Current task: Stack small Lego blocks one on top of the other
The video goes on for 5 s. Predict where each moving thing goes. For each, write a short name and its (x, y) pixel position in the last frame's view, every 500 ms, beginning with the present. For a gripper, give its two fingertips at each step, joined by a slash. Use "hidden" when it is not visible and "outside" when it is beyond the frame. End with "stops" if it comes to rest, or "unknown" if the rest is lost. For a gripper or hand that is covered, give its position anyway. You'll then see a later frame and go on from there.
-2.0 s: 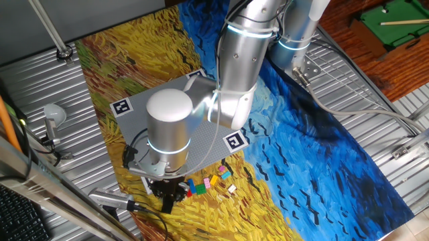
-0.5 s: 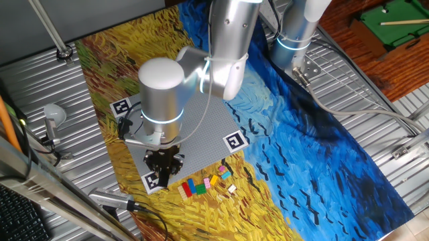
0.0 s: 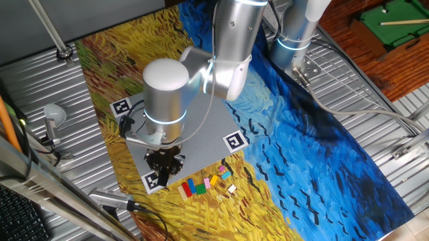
black Lego brick: (164, 177) (161, 168) (160, 165) (159, 162) (158, 159) (156, 154) (156, 151) (156, 151) (156, 150) (156, 151) (157, 154)
gripper: (169, 176)/(161, 175) (166, 166)/(158, 164) (165, 163)/(157, 161) (165, 163)/(158, 161) (163, 160)/(156, 157) (161, 154)/(154, 151) (161, 152)/(154, 149) stops

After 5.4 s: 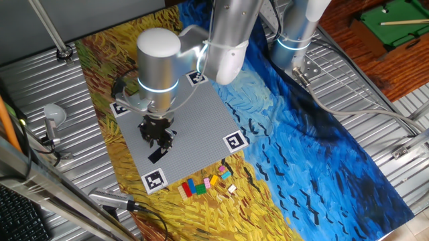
gripper: (163, 151)/(153, 147) (162, 146)/(161, 146) (162, 146)/(162, 146) (162, 146)/(162, 146) (161, 146)/(161, 146) (159, 147)/(159, 147) (157, 153)/(157, 153) (157, 156)/(157, 156) (158, 157)/(158, 157) (161, 156)/(161, 156) (166, 152)/(166, 152)

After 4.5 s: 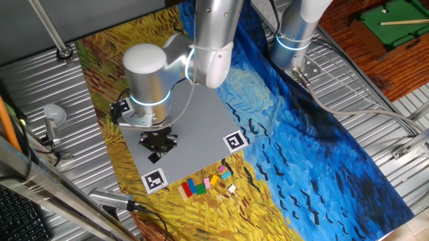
black Lego brick: (158, 155) (160, 152) (166, 150) (168, 149) (168, 149) (168, 149) (168, 148) (168, 148) stops
gripper: (161, 156)/(161, 156) (166, 152)/(166, 152) (172, 150)/(172, 150) (172, 148)/(172, 148) (171, 152)/(171, 152) (170, 159)/(170, 159) (170, 160)/(170, 160) (168, 158)/(168, 158) (167, 154)/(167, 154) (166, 153)/(166, 153) (165, 148)/(165, 148)

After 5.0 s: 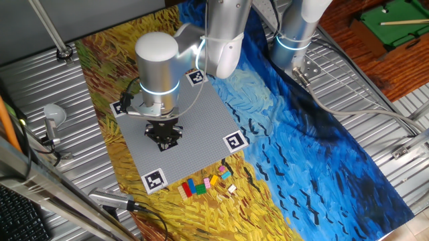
gripper: (165, 147)/(165, 147) (166, 146)/(166, 146) (169, 145)/(169, 145) (169, 144)/(169, 144) (170, 144)/(170, 144) (170, 144)/(170, 144) (171, 145)/(171, 145) (170, 143)/(170, 143) (169, 143)/(169, 143) (169, 141)/(169, 141) (171, 159)/(171, 159)

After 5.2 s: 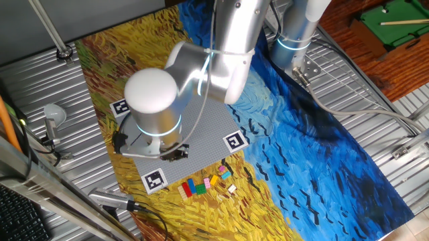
gripper: (171, 159)/(171, 159) (168, 145)/(168, 145) (167, 141)/(167, 141) (168, 141)/(168, 141) (167, 142)/(167, 142) (166, 142)/(166, 142) (167, 143)/(167, 143) stops

